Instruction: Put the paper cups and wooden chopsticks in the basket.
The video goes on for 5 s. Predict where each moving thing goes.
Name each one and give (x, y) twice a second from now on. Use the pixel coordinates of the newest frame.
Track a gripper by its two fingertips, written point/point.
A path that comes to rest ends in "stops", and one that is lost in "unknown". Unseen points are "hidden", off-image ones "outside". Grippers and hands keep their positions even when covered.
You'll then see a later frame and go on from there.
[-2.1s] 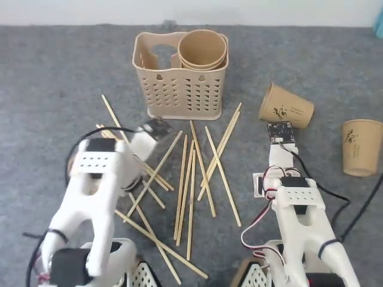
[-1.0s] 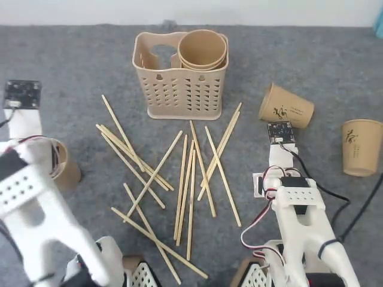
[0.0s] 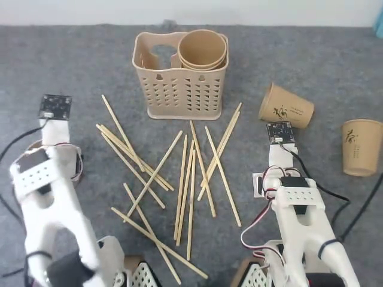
brown paper cup: (51, 163) (41, 133) (95, 65) (156, 47) (196, 38) (201, 43) (202, 50) stops
left gripper: (61, 164)/(66, 165) (53, 135)/(57, 135) (93, 81)/(98, 81) (148, 59)/(153, 59) (184, 47)/(191, 48) (159, 47)/(170, 48) (111, 59)/(124, 60) (103, 95)/(115, 94) (96, 131)/(105, 129) (91, 152)/(99, 149) (91, 152)/(99, 149)
right gripper: (273, 182)/(279, 182) (273, 182)/(279, 182) (273, 182)/(279, 182) (273, 182)/(279, 182) (273, 182)/(279, 182) (273, 182)/(279, 182) (281, 178)/(288, 179) (301, 168)/(310, 169) (322, 158)/(332, 160) (339, 150)/(350, 153) (351, 146)/(363, 151)

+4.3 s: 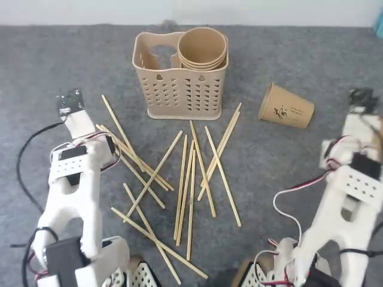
brown paper cup: (361, 147) (363, 150) (365, 152) (367, 159) (368, 185) (370, 210) (367, 209) (368, 200) (367, 156) (308, 76) (240, 34)
right gripper: (334, 152)/(345, 154) (346, 148)/(358, 152) (359, 144)/(370, 149) (369, 146)/(381, 152) (370, 169)/(381, 175) (372, 192)/(381, 198) (379, 196)/(382, 203) outside outside (319, 88)/(324, 91) (253, 48)/(258, 49)

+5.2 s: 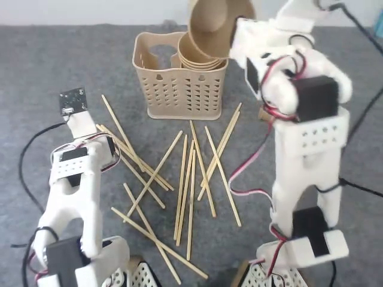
brown paper cup: (221, 27) (215, 34) (209, 40) (209, 40) (209, 40) (202, 46) stops
brown paper cup: (286, 107) (286, 107) (286, 107) hidden hidden hidden (286, 107) (286, 107) (311, 103) (336, 100) (363, 105)
right gripper: (235, 39)/(240, 41) (228, 45)/(236, 46) (223, 49)/(238, 50) (238, 67)/(257, 68) (233, 77)/(251, 78) (226, 62)/(244, 64) (280, 87)/(300, 91) (287, 99)/(308, 106) (304, 99)/(321, 107) (321, 99)/(334, 107) (355, 113)/(365, 121)

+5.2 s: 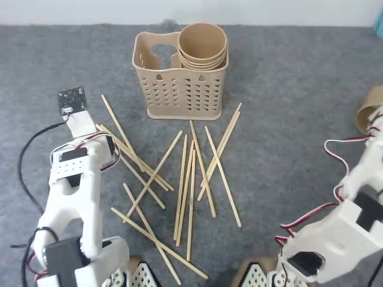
brown paper cup: (375, 110) (378, 114) (378, 112) (379, 109) (373, 112) (357, 124) (343, 133) (333, 141) (323, 148) (317, 149) (308, 145)
right gripper: (372, 122)/(382, 129) (378, 126)/(382, 133) (379, 131)/(382, 140) (377, 126)/(382, 134) (372, 124)/(379, 130) (366, 131)/(371, 135) (357, 136)/(363, 139) (351, 139)/(356, 142) (344, 141)/(350, 144) (336, 139)/(341, 143) (322, 139)/(328, 143)

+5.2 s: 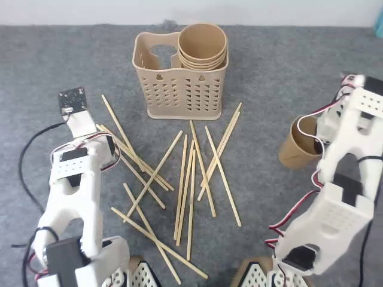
brown paper cup: (303, 142) (276, 114) (249, 85) (221, 56) (208, 31) (214, 33) (202, 38) stops
left gripper: (92, 152)/(100, 149) (92, 152)/(100, 149) (92, 152)/(100, 149) (92, 152)/(100, 149) (92, 152)/(100, 149) (92, 152)/(101, 149) (93, 152)/(101, 149) (93, 152)/(101, 150) (94, 153)/(103, 151) (96, 154)/(104, 153) (98, 154)/(106, 154)
right gripper: (316, 140)/(321, 143) (290, 117)/(295, 120) (264, 94)/(269, 96) (238, 72)/(243, 73) (222, 46)/(228, 47) (230, 44)/(238, 45) (235, 35)/(252, 37) (258, 90)/(274, 91) (251, 130)/(267, 130) (230, 146)/(245, 144) (217, 151)/(230, 148)

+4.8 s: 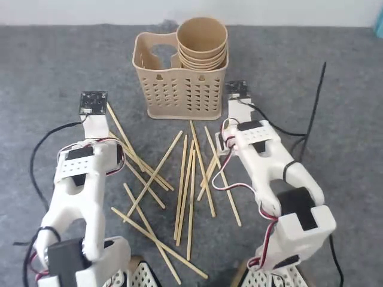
wooden chopstick: (220, 145) (218, 145) (215, 144) (220, 162) (223, 163) (220, 159) (218, 139) (206, 93) (181, 48) (163, 29) (156, 51)
wooden chopstick: (218, 156) (213, 160) (212, 160) (218, 151) (222, 165) (223, 169) stops
wooden chopstick: (223, 176) (222, 176) (222, 176) (228, 179) (230, 180) (230, 181) (230, 181) (230, 181) hidden hidden hidden
right gripper: (219, 149)/(234, 146) (214, 154)/(224, 151) (211, 157)/(215, 156) (217, 159)/(221, 158) (221, 162)/(225, 161) (218, 160)/(222, 159) (215, 139)/(220, 138) (201, 89)/(208, 88) (175, 37)/(183, 36) (159, 10)/(166, 9) (157, 21)/(162, 20)

